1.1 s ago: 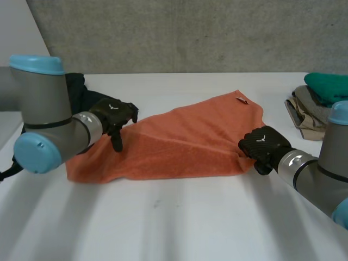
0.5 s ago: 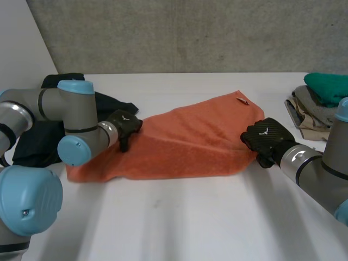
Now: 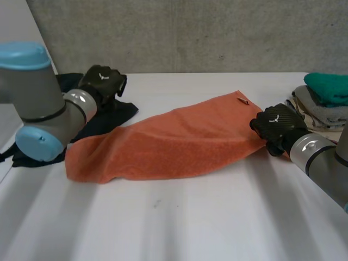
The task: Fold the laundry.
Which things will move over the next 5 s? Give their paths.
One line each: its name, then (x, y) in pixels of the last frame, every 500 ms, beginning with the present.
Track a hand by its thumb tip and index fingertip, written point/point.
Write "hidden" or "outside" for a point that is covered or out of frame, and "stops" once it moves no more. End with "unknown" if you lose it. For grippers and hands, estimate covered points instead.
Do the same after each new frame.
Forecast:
orange towel: (177, 142) (177, 145) (172, 110) (162, 129) (158, 140) (160, 139) (162, 138) (165, 136) (180, 152) (176, 142) (171, 132)
left gloved robot hand: (111, 107)/(120, 95) (123, 149)/(133, 132) (107, 71)/(113, 54) (99, 129)/(107, 98) (94, 166)/(103, 130) (94, 171)/(103, 144) (94, 177)/(103, 158) (85, 167)/(94, 150) (76, 129)/(79, 116) stops
right gloved robot hand: (270, 148)/(258, 133) (263, 159)/(251, 145) (258, 93)/(248, 78) (249, 133)/(238, 118) (245, 158)/(233, 143) (246, 160)/(234, 145) (247, 163)/(235, 147) (257, 154)/(245, 139) (276, 128)/(258, 115) (264, 140)/(246, 118) (253, 151)/(235, 121)

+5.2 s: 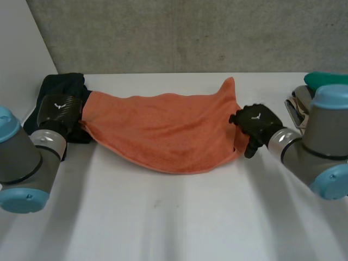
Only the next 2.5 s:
orange towel: (170, 128) (170, 128) (170, 128) (172, 132) (174, 137) (176, 142)
left gloved robot hand: (78, 127)/(80, 116) (73, 126)/(76, 114) (68, 125)/(71, 113) (70, 126)/(76, 107) (74, 127)/(83, 100) (78, 129)/(91, 92)
right gloved robot hand: (248, 156)/(231, 122) (248, 144)/(234, 120) (248, 133)/(237, 119) (255, 129)/(244, 110) (262, 127)/(252, 99) (270, 125)/(259, 89)

